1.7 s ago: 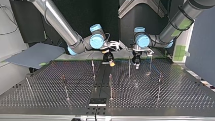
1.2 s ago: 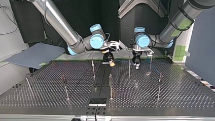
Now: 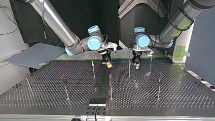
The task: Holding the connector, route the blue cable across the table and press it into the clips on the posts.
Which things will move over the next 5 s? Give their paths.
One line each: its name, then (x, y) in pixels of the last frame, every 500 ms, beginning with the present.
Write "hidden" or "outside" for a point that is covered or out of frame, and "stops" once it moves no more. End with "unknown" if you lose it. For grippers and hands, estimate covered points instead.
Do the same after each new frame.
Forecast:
blue cable: (143, 61) (141, 62) (141, 63) (141, 63) (141, 63) (142, 63) (142, 64) (143, 65) stops
robot's left gripper: (136, 67) (136, 67) (136, 67) (136, 67) (136, 67) (138, 67) (139, 68) (141, 69) stops
robot's right gripper: (110, 64) (106, 66) stops

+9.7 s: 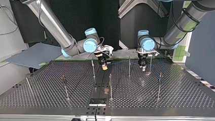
robot's left gripper: (143, 69) (143, 69) (143, 69) (143, 69) (143, 69) (143, 69) (137, 67) (137, 67) (137, 67) (141, 67) (150, 65)
robot's right gripper: (105, 66) (105, 66) (105, 66) (105, 66) (105, 66) (105, 66) (105, 66) (105, 66) (105, 60) (105, 60) (105, 65)

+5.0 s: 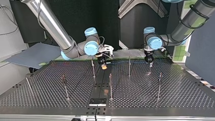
blue cable: (144, 63) (144, 63) (143, 60) (142, 59) stops
robot's left gripper: (150, 65) (146, 65) (140, 62) (136, 59) (130, 57) (122, 57) (122, 61) (121, 63) (121, 66) stops

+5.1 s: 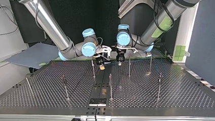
blue cable: (141, 59) (139, 58) (137, 59) (133, 64) (131, 68) (131, 70) (131, 74) (130, 77) (129, 78) (129, 78) (127, 74)
robot's left gripper: (120, 65) (120, 67) (121, 69) (123, 74) (123, 79) (123, 79) (124, 85) (126, 90) (126, 90) (127, 85) (123, 81)
robot's right gripper: (103, 66) (100, 69) (97, 70) (93, 73) (88, 76) (90, 75) (89, 77) (84, 82) (81, 83) stops

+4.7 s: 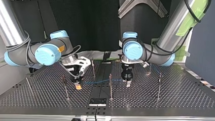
blue cable: (128, 78) (125, 72) (123, 66) (121, 64) stops
robot's left gripper: (127, 84) (121, 78) (116, 71) (102, 69) (99, 74) (98, 80) (94, 85) (97, 87) (100, 88) (101, 85) (101, 83)
robot's right gripper: (81, 84) (80, 84) (78, 85) (76, 84) (75, 84) (75, 84) (75, 84) (75, 84) (75, 84) (76, 84) (78, 79)

